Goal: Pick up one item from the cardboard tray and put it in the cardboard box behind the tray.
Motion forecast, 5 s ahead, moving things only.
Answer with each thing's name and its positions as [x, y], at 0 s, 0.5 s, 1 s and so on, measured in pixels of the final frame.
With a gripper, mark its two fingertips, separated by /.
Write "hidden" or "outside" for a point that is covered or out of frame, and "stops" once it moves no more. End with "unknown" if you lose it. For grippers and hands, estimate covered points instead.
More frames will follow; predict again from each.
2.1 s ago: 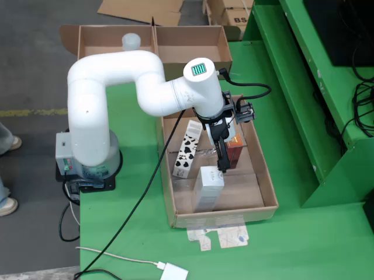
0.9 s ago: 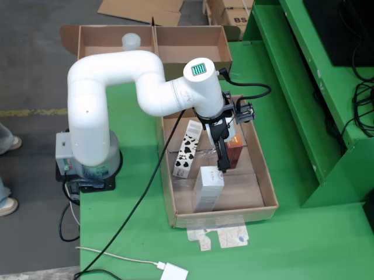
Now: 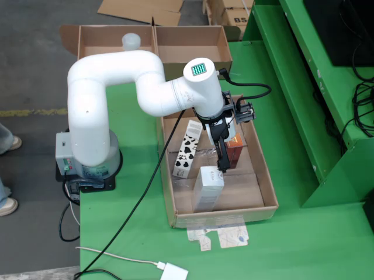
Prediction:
black two-finger gripper: [224, 171]/[216, 136] [224, 171]/[216, 136] [224, 171]/[216, 136] [224, 171]/[216, 136] [224, 171]/[216, 136] [223, 171]/[215, 136] [221, 172]/[214, 136] [224, 185]/[218, 147] [227, 187]/[222, 149] [228, 190]/[224, 152] [229, 194]/[225, 154]

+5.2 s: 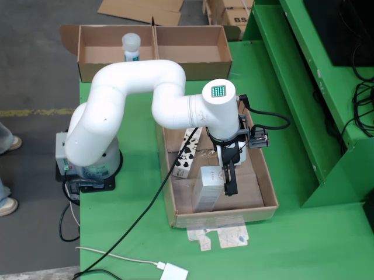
black two-finger gripper: [229, 195]/[226, 155] [220, 200]/[218, 159] [218, 201]/[216, 159] [221, 202]/[220, 160] [224, 200]/[223, 159] [226, 195]/[225, 155] [228, 189]/[226, 151] [225, 186]/[225, 148] [225, 183]/[226, 145] [227, 186]/[227, 148] [227, 188]/[227, 149]

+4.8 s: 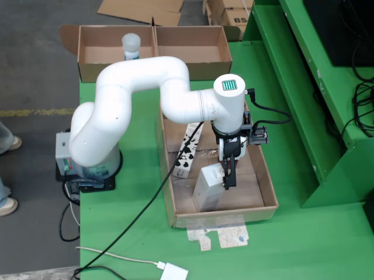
black two-finger gripper: [227, 188]/[227, 149] [227, 188]/[227, 149] [227, 188]/[227, 149] [227, 189]/[227, 150] [227, 191]/[228, 152] [227, 193]/[228, 153] [226, 196]/[228, 156] [223, 199]/[225, 159] [218, 200]/[220, 159] [216, 200]/[217, 159] [215, 200]/[216, 159]

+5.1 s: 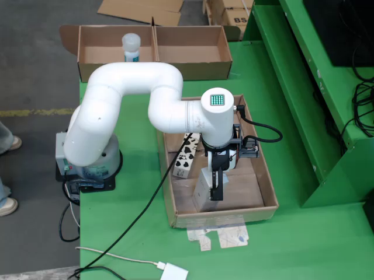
tall white carton: [210, 188] [209, 187] [208, 186] [208, 186] [208, 185] [208, 183] [208, 179] [219, 171] [249, 156] [279, 142] [288, 114]
black two-finger gripper: [214, 200]/[216, 159] [214, 196]/[216, 162] [214, 192]/[216, 166] [214, 191]/[216, 166] [214, 190]/[216, 166] [214, 189]/[216, 165] [213, 185]/[215, 161] [225, 174]/[226, 150] [256, 155]/[253, 129] [287, 136]/[280, 109] [298, 107]/[286, 79]

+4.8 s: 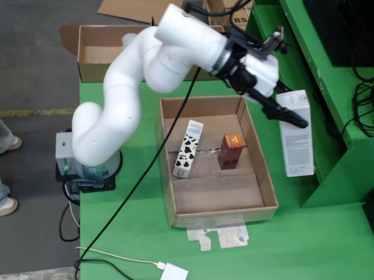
tall white carton: [296, 133] [275, 85] [238, 38] [184, 10] [152, 11] [152, 14] [164, 7] hidden [203, 1] [204, 4] [203, 14]
black two-finger gripper: [306, 125]/[296, 97] [286, 81]/[272, 54] [249, 37]/[232, 16] [197, 10]/[176, 1] [171, 9]/[147, 1] [173, 7]/[149, 0] outside outside outside outside outside

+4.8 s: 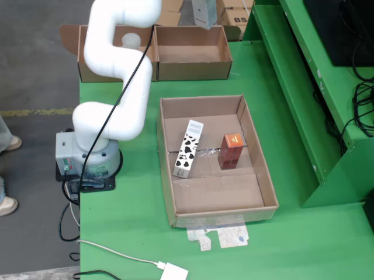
tall white carton: [204, 7] [202, 24] [203, 34] [204, 43] [204, 43] [204, 43] [205, 43] [207, 45] [209, 47] stops
black two-finger gripper: outside [213, 9]/[198, 2] [214, 22]/[199, 14] [215, 33]/[200, 24] [215, 33]/[200, 24] [215, 33]/[200, 24] [216, 33]/[200, 23] [219, 33]/[198, 22] [221, 33]/[196, 21] [221, 33]/[196, 20] [224, 26]/[198, 14]

